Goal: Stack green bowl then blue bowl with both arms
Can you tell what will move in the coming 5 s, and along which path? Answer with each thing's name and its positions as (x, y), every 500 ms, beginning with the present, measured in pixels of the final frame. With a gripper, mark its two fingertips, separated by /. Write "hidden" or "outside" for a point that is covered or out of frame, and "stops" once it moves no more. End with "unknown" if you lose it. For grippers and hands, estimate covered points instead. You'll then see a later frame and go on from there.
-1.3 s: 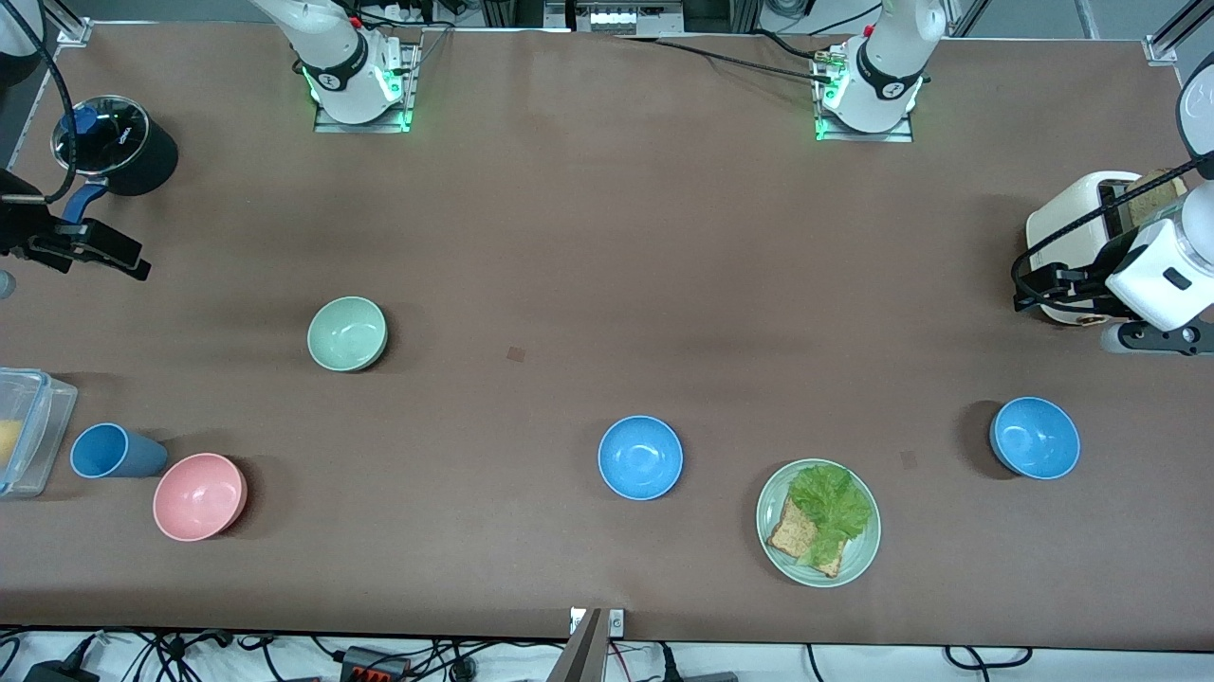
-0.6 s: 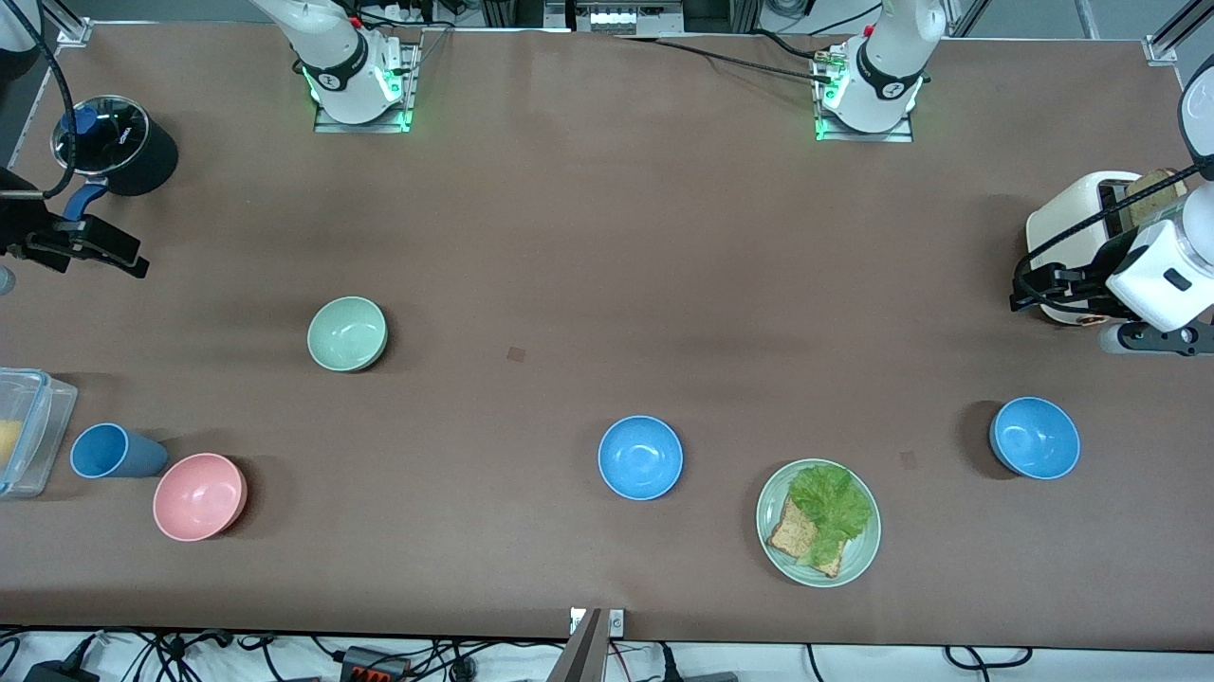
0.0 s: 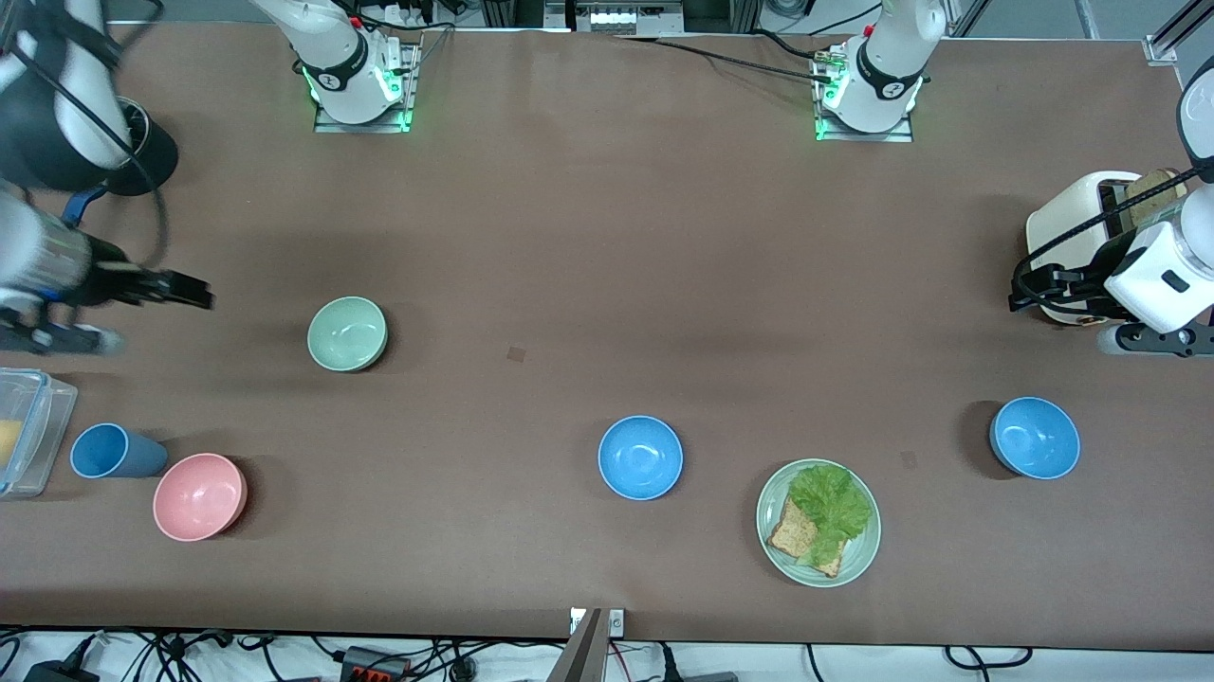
green bowl: (347, 333) (347, 333) (347, 333) (348, 333) (438, 325) (528, 317) (590, 308) (618, 299) stops
robot's left gripper: (1013, 305)/(1085, 307) (1013, 304)/(1084, 306) (1010, 304)/(1081, 307) (1042, 328)/(1107, 333) (1064, 347)/(1125, 355) (1073, 372)/(1133, 379) (1054, 400)/(1110, 409) (1056, 415)/(1110, 426) (1056, 422)/(1101, 433) (1056, 432)/(1085, 439) (1069, 437)/(1072, 438)
robot's right gripper: (146, 300)/(210, 303) (244, 342)/(297, 342) (293, 343)/(342, 345) (313, 338)/(333, 339) (345, 340)/(347, 340) (470, 334)/(472, 334) (559, 304)/(561, 304) (582, 295)/(585, 295) (573, 302)/(604, 308) (448, 338)/(505, 354) (313, 355)/(376, 372)

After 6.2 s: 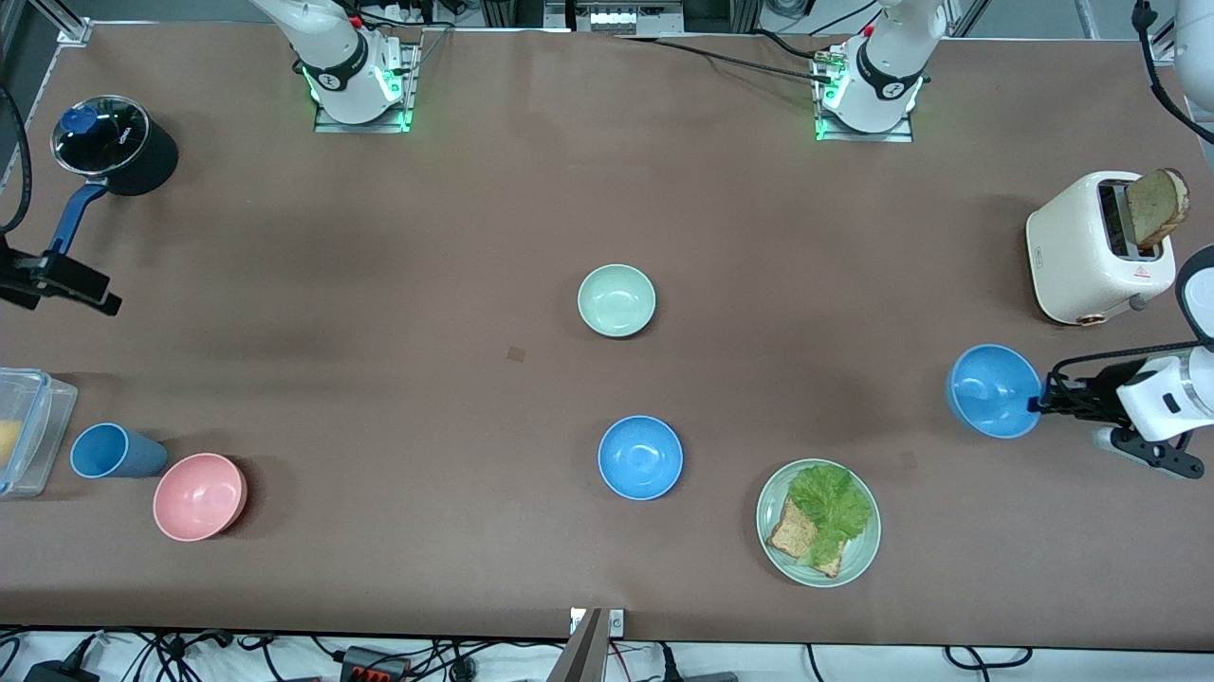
blue bowl: (994, 390) (898, 375) (796, 354) (708, 333) (711, 341) (672, 318) (626, 297) stops
robot's left gripper: (1032, 407)/(1034, 408) (936, 384)/(939, 384) (836, 359)/(839, 359) (748, 330)/(751, 330) (750, 338)/(753, 338) (711, 315)/(713, 315) (662, 288)/(665, 288) (649, 286)/(651, 285) (646, 296)/(665, 288) (728, 319)/(749, 312) (891, 359)/(918, 359)
robot's right gripper: (41, 302)/(115, 307) (67, 270)/(137, 275) (67, 248)/(138, 253) stops

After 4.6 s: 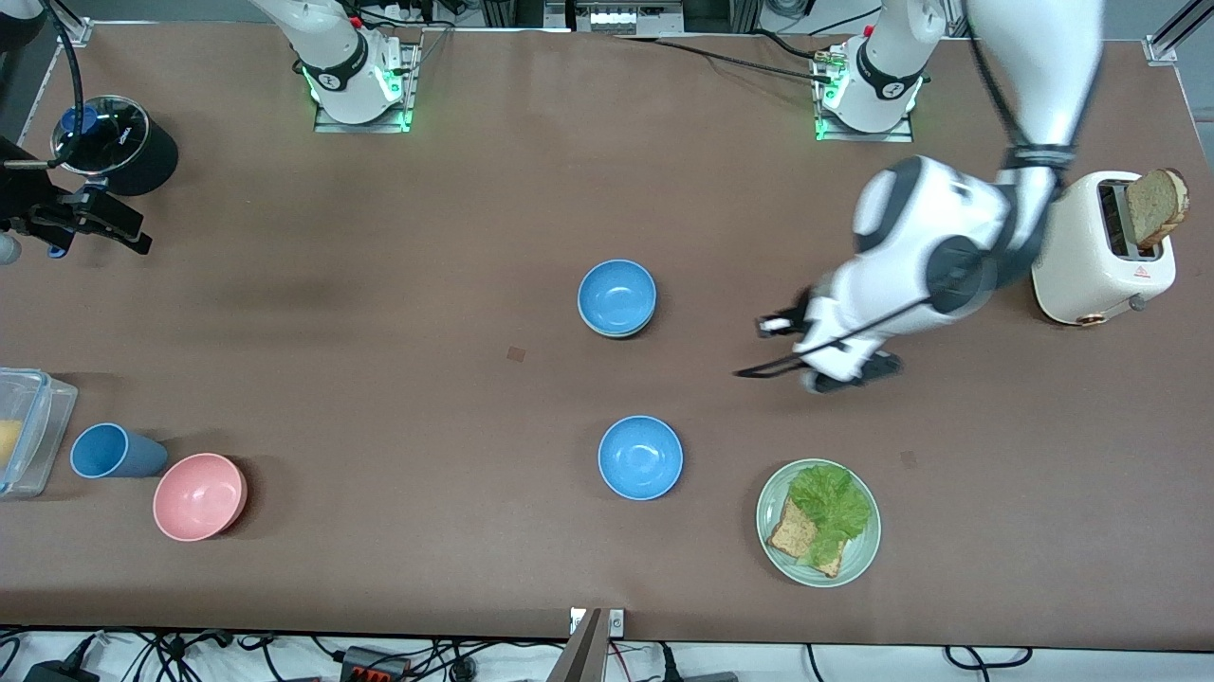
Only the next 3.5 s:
robot's left gripper: (762, 329)/(784, 324) (922, 365)/(956, 366) (993, 350)/(1060, 348) (1007, 321)/(1078, 322) (995, 300)/(1065, 302) (986, 286)/(1055, 288) (982, 285)/(1052, 287) unknown

